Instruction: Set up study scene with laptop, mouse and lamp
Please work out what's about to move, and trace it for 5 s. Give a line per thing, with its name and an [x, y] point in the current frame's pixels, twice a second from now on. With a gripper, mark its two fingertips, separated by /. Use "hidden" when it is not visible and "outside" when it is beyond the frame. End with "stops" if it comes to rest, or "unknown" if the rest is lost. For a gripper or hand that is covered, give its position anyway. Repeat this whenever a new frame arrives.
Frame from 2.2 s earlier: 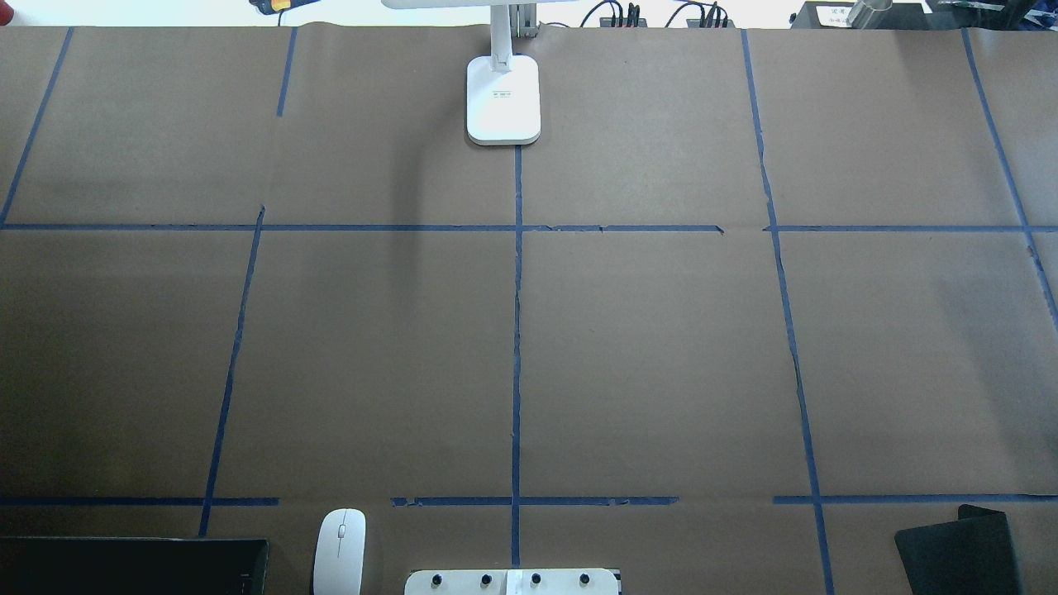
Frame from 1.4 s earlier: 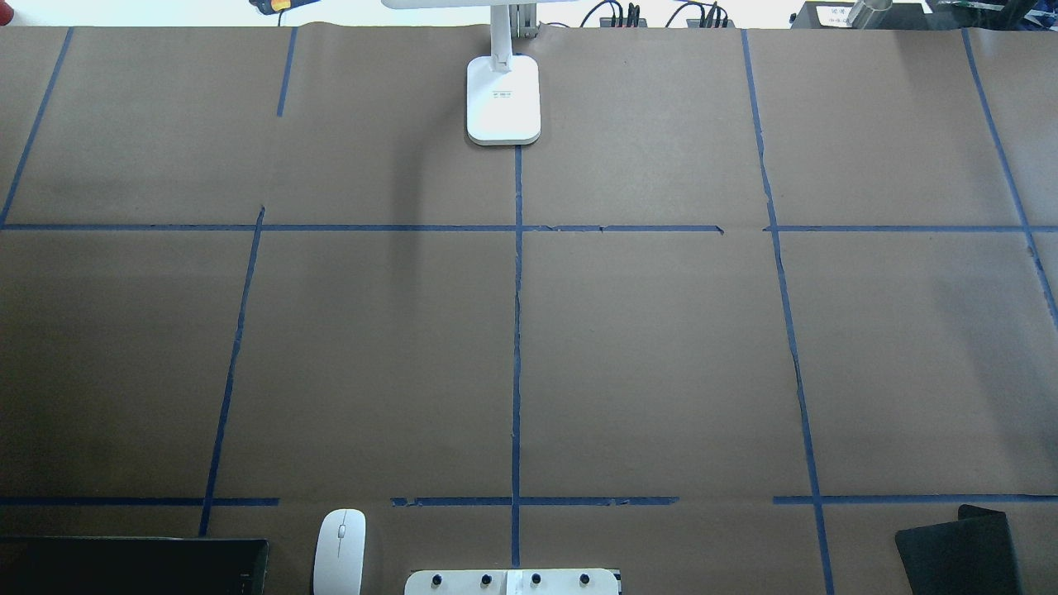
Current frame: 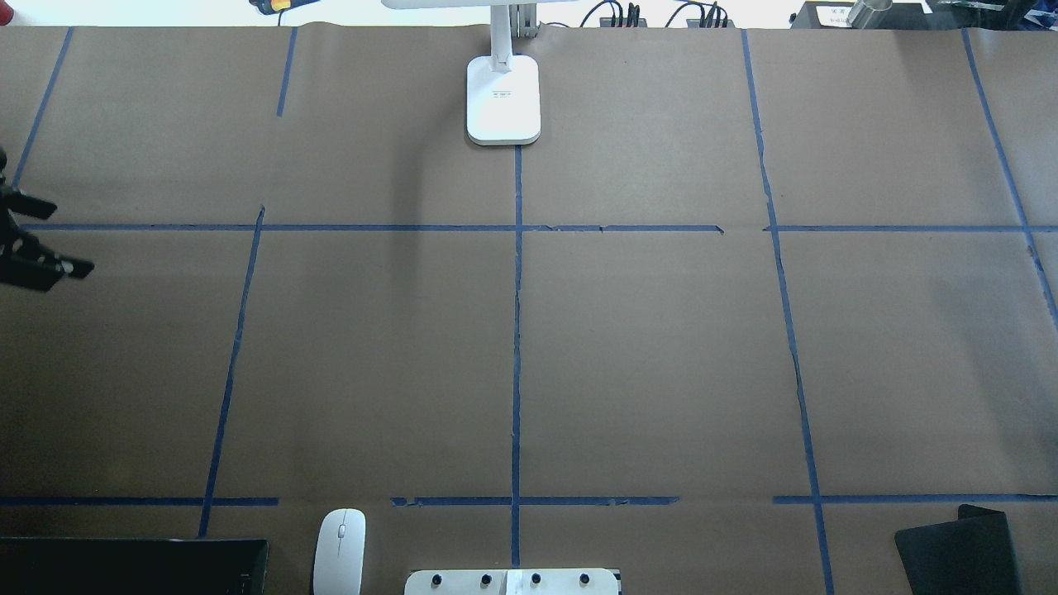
gray laptop: [132, 572] [132, 572] [132, 572] [132, 572] [132, 572] [132, 572] [134, 567] [137, 542] [126, 496] [193, 407] [264, 321]
robot's left gripper: [52, 217]/[86, 271] [64, 333]/[74, 407] [59, 409]/[42, 498] [58, 471]/[26, 563] [55, 496]/[20, 586] [57, 502]/[25, 586] [62, 527]/[53, 551] [64, 486]/[62, 492] [41, 393]/[39, 399] [116, 315]/[114, 320] [217, 223]/[216, 228]

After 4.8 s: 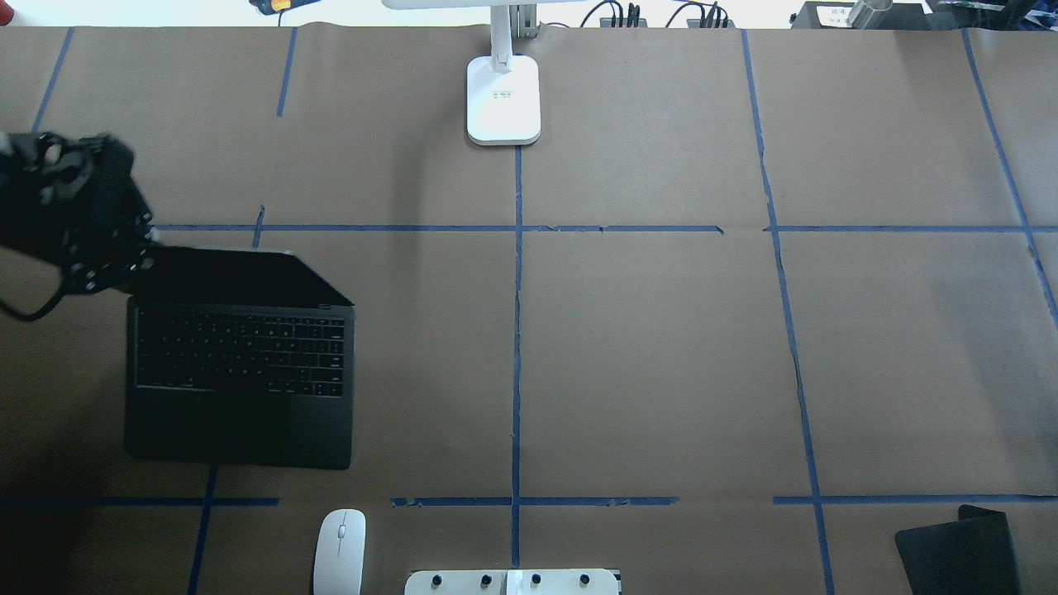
gray laptop: [233, 357] [304, 282] [376, 229] [424, 211] stops
robot's left gripper: [171, 262]/[169, 267] [266, 185]/[266, 190] [363, 141]/[363, 145] [425, 124]/[424, 128] [425, 117]/[424, 126] [407, 95]/[407, 131] [329, 59]/[333, 119] [236, 94]/[246, 155] [82, 124]/[113, 173] outside outside
robot's right gripper: outside outside outside outside outside outside outside outside outside [984, 278]/[1053, 277] [975, 364]/[1044, 367]

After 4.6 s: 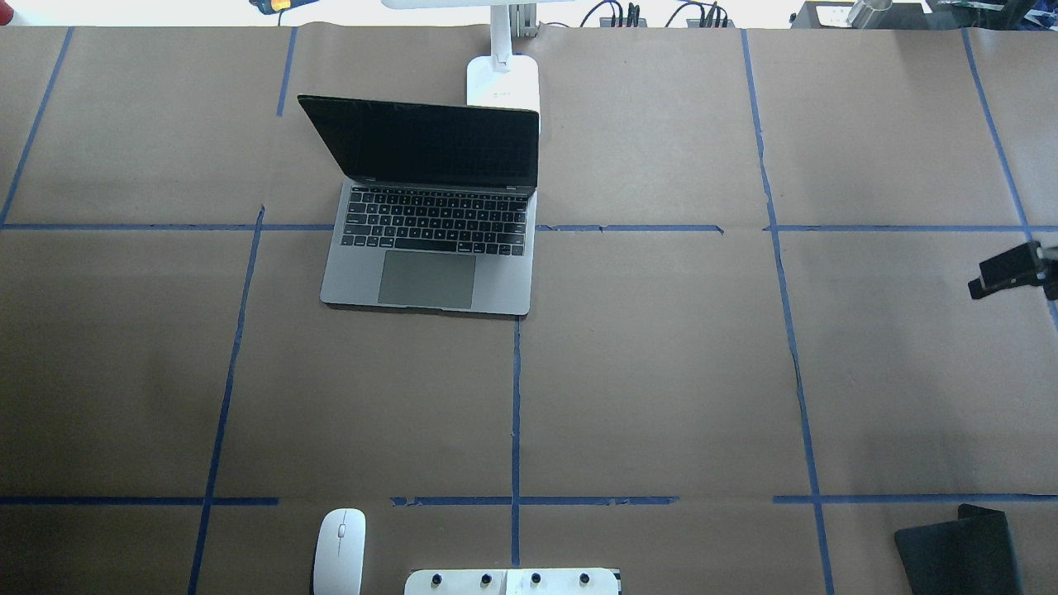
black mouse pad: [960, 562] [960, 562] [960, 562] [960, 562] [960, 562] [960, 562] [954, 565] [946, 566] [926, 548] [879, 492] [805, 412]
robot's right gripper: [976, 293]/[1046, 293] [977, 383]/[1045, 386] [973, 460]/[1039, 464] [958, 514]/[1026, 521] [992, 535]/[1055, 541] [973, 547]/[1033, 549] [965, 546]/[1006, 547] [981, 545]/[982, 545] [968, 520]/[969, 520] [914, 453]/[915, 453] [856, 370]/[857, 370]

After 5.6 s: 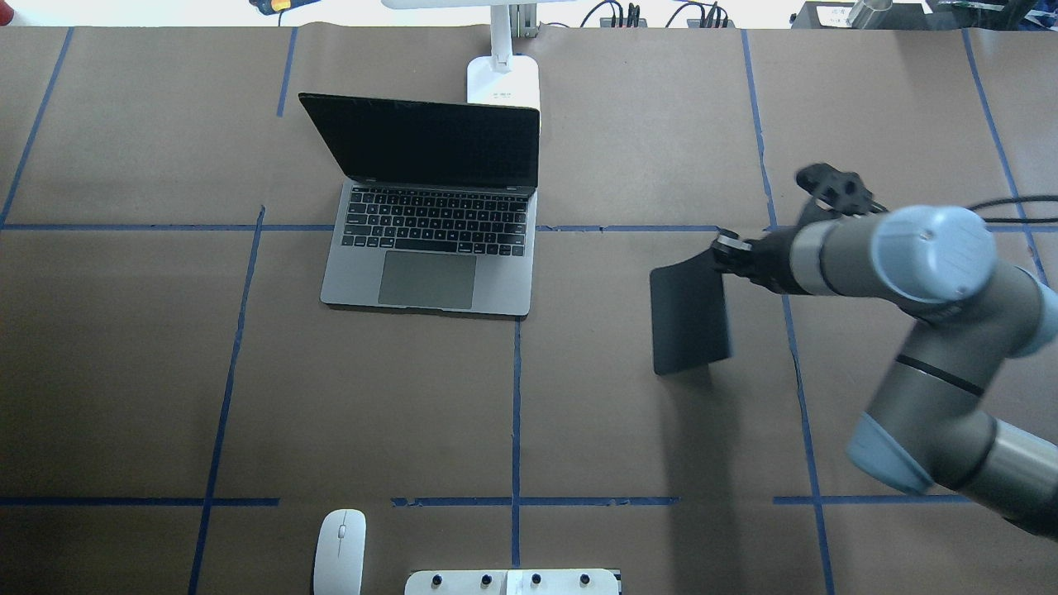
black mouse pad: [689, 312] [664, 291] [638, 269] [612, 248] stops
robot's left gripper: outside outside outside outside outside/[33, 209] [60, 266]/[124, 291] [120, 364]/[194, 382] [214, 458]/[289, 469] [273, 543]/[346, 551] [305, 559]/[375, 565] [313, 560]/[381, 566]
robot's right gripper: [721, 267]/[721, 267] [645, 220]/[646, 220] [627, 203]/[628, 204] [635, 189]/[668, 201] [697, 175]/[759, 182] [846, 173]/[918, 157] [1055, 198]/outside outside outside stops

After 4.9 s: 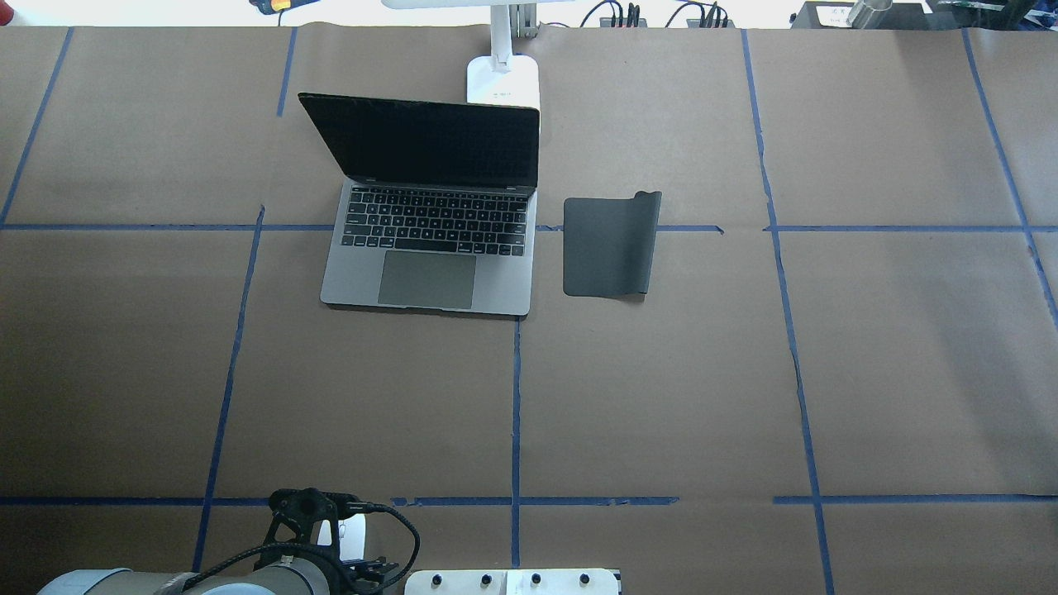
white computer mouse: [339, 554] [345, 552] [350, 550] [363, 500] [401, 440] [474, 364] [553, 295] [617, 247] [628, 235] stops
robot's left gripper: [313, 560]/[381, 566] [320, 560]/[377, 565] [329, 553]/[375, 557] [338, 507]/[385, 511] [377, 442]/[425, 444] [455, 365]/[501, 367] [542, 297]/[585, 298] [601, 246]/[641, 245] [612, 232]/[652, 231] [610, 223]/[669, 224] [603, 209]/[666, 210]

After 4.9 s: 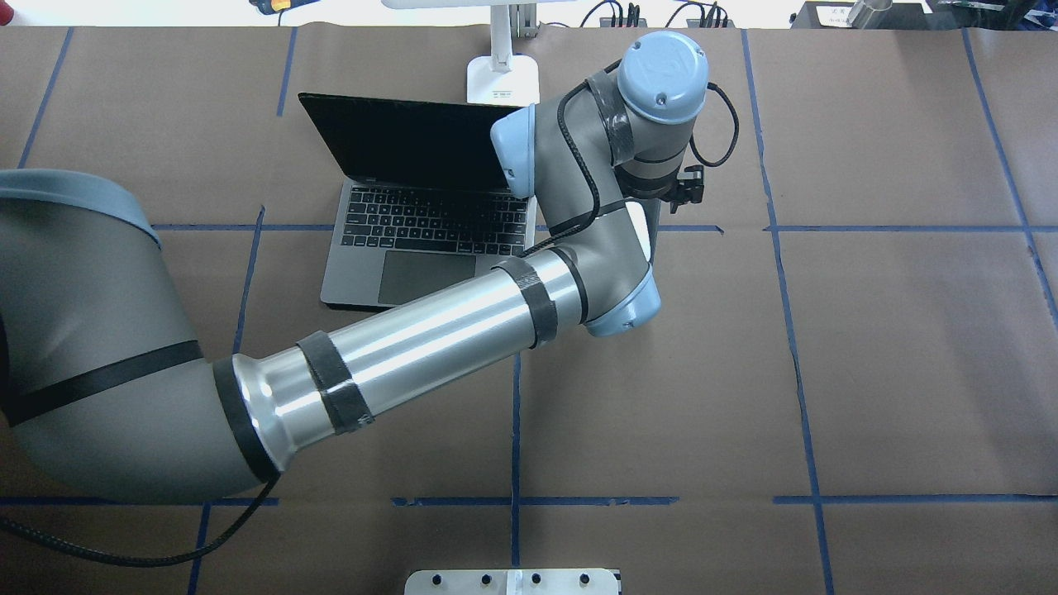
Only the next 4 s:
robot's left gripper: [606, 209]/[669, 211] [531, 219]/[595, 226] [380, 217]/[440, 235] [171, 182]/[225, 211] outside/[2, 222] outside outside outside outside

